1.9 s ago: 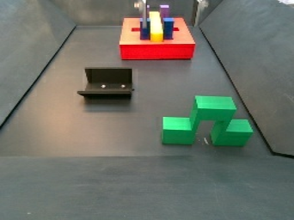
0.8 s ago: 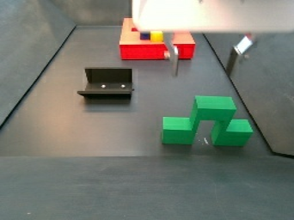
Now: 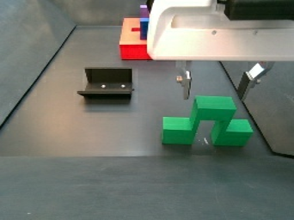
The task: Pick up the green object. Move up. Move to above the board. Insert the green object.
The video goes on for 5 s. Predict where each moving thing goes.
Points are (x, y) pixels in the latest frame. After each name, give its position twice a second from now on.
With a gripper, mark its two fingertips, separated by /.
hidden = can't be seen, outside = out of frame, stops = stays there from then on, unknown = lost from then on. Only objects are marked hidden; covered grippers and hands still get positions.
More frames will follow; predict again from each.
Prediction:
green arch-shaped block: (208, 122) (208, 122) (208, 122) (208, 122) (211, 121) (210, 118) (208, 112) (212, 101) (233, 43) (223, 6) hidden
gripper: (185, 94)/(237, 96) (188, 104)/(239, 104) (189, 113)/(238, 113) (189, 116)/(236, 116) (200, 113)/(222, 114) (198, 111)/(219, 111) (196, 109)/(218, 109) (202, 90)/(225, 91) (223, 18)/(255, 19) outside outside

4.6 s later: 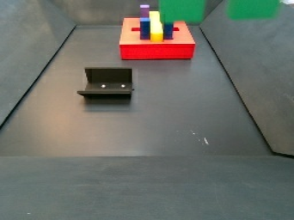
green arch-shaped block: (219, 0) hidden hidden hidden hidden hidden (153, 3) (153, 6) (155, 7) (156, 9) (156, 11)
gripper: outside outside outside outside outside outside outside outside outside outside/(161, 0) (150, 0)/(161, 1)

